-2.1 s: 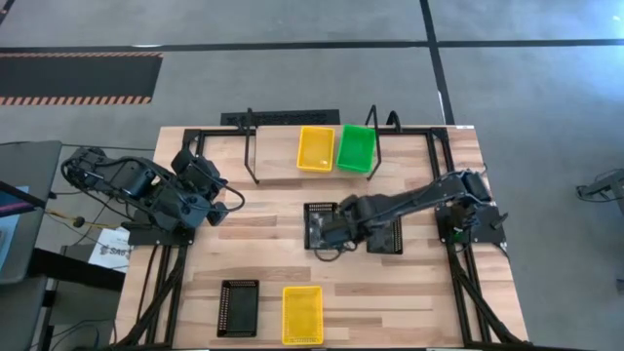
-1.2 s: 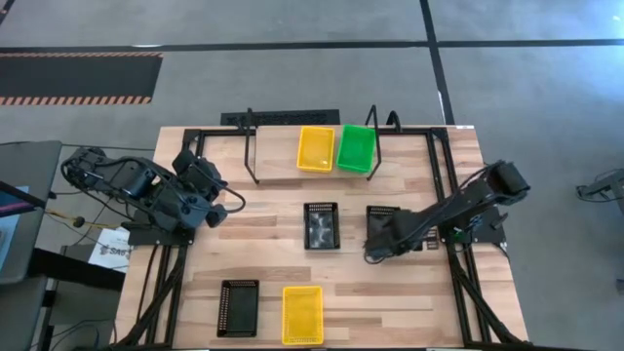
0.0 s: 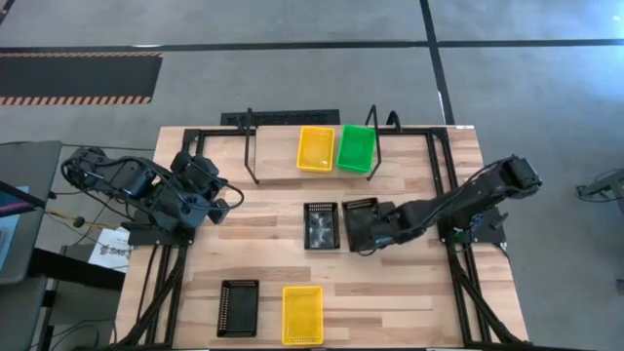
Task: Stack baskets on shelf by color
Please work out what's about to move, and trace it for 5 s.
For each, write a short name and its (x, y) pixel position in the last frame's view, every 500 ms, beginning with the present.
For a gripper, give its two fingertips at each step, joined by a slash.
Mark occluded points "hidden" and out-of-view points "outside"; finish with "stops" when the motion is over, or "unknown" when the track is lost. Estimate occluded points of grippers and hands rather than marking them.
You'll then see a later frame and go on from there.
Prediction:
black plastic basket: (363, 225) (335, 186) (279, 166) (266, 160) (271, 159) (273, 157) (273, 141) (275, 144) (275, 146) (275, 149) (274, 152)
robot's right gripper: (379, 235)/(379, 235) (348, 196)/(348, 196) (281, 172)/(281, 172) (276, 173)/(276, 173) (285, 171)/(285, 171) (285, 167)/(285, 167) (282, 151)/(282, 151) (285, 155)/(285, 155) (288, 157)/(288, 157) stops

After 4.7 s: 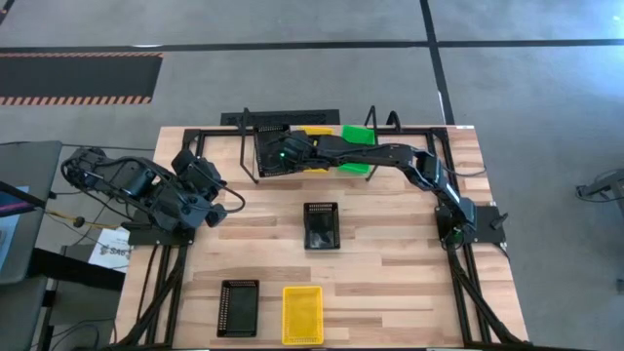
black plastic basket: (274, 151) (274, 152) (274, 172) (273, 193) (275, 202) stops
robot's left gripper: (226, 183)/(226, 183) (226, 183)/(226, 183) (226, 183)/(226, 183) (226, 183)/(226, 183) (226, 187)/(226, 187) (226, 189)/(226, 189) (248, 210)/(248, 210) (260, 208)/(260, 208) (267, 204)/(270, 206) (263, 206)/(272, 209) (265, 196)/(275, 200)
robot's right gripper: (287, 160)/(287, 160) (286, 164)/(286, 164) (283, 160)/(285, 159) (283, 160)/(284, 160) (270, 178)/(271, 177) (325, 196)/(325, 195) (372, 148)/(372, 148) (408, 131)/(408, 130) (394, 134)/(395, 133) (408, 128)/(409, 128) (408, 128)/(409, 128)

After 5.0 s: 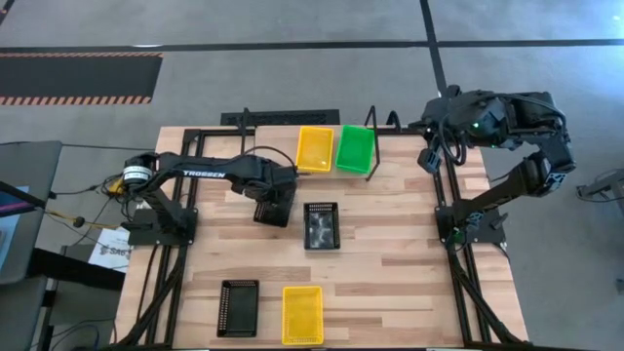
black plastic basket: (274, 203) (276, 203) (278, 203) (286, 181) (283, 144) (285, 147) (287, 149) (282, 152) (283, 150) stops
robot's left gripper: (265, 196)/(275, 200) (260, 204)/(270, 207) (264, 207)/(266, 208) (269, 180)/(269, 180) (266, 146)/(266, 146) (265, 135)/(265, 135) (270, 148)/(270, 148) (269, 154)/(269, 154) (271, 150)/(271, 150) stops
robot's right gripper: (408, 128)/(409, 128) (408, 128)/(409, 128) (408, 129)/(409, 128) (408, 129)/(409, 128) (411, 125)/(411, 125) (425, 121)/(425, 120) stops

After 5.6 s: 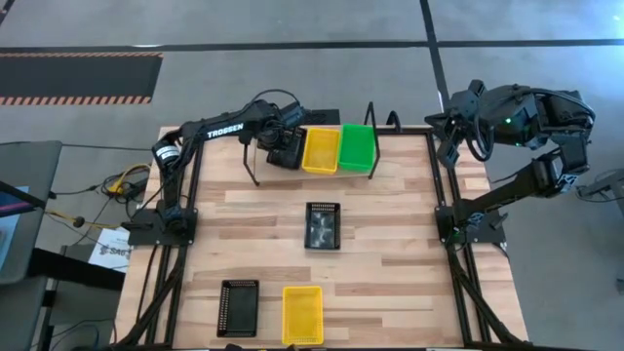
black plastic basket: (238, 308) (238, 308) (238, 308) (238, 308) (238, 308) (238, 308) (238, 308) (241, 308) (256, 283) (270, 232) (288, 178)
robot's left gripper: (273, 149)/(273, 149) (265, 149)/(271, 151) (259, 138)/(268, 140) (244, 202)/(253, 204) (214, 266)/(223, 268) (201, 305)/(210, 305) (216, 308)/(225, 309) (225, 306)/(234, 307) (244, 287)/(244, 287) (250, 218)/(250, 218) (269, 164)/(269, 164)
robot's right gripper: (425, 121)/(425, 121) (425, 121)/(425, 121) (425, 121)/(425, 121) (425, 121)/(425, 120) (420, 122)/(421, 122) (399, 129)/(400, 128) (393, 126)/(393, 125) (408, 121)/(408, 120) stops

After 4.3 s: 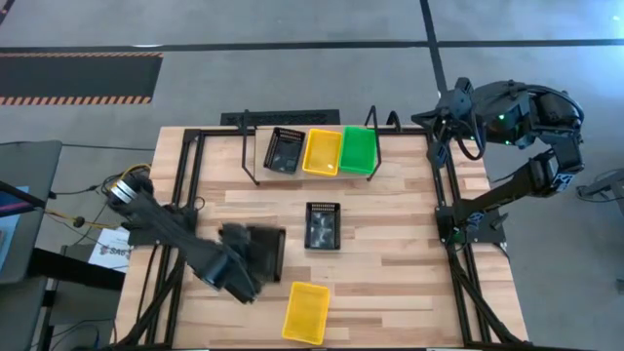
black plastic basket: (284, 150) (284, 150) (284, 150) (284, 150) (284, 150) (284, 150) (283, 151) (277, 152) (266, 150) (272, 156) (277, 158)
black plastic basket: (263, 253) (281, 200) (291, 160) (290, 148) (290, 146) (289, 148) (286, 152) (280, 152) (268, 149) (273, 157) (279, 160)
robot's left gripper: (249, 249)/(249, 249) (253, 181)/(253, 181) (274, 142)/(274, 142) (278, 136)/(278, 136) (276, 135)/(276, 135) (277, 141)/(277, 141) (277, 142)/(277, 142) (272, 137)/(272, 137) (257, 125)/(257, 125) (260, 138)/(260, 138) (273, 144)/(273, 144)

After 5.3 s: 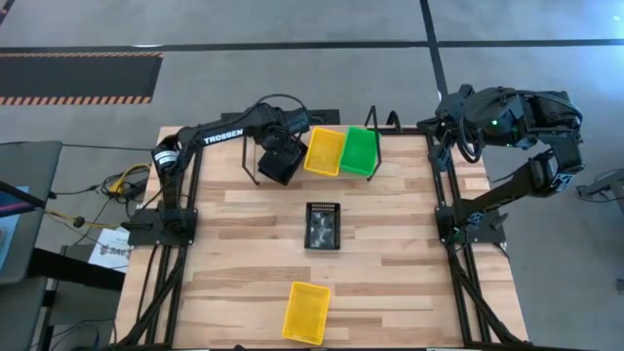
robot's left gripper: (274, 145)/(274, 145) (270, 141)/(274, 144) (275, 128)/(279, 131) (275, 131)/(275, 131) (274, 137)/(274, 137) (272, 139)/(272, 139) (273, 141)/(273, 141) (271, 137)/(271, 137) (274, 142)/(274, 142) stops

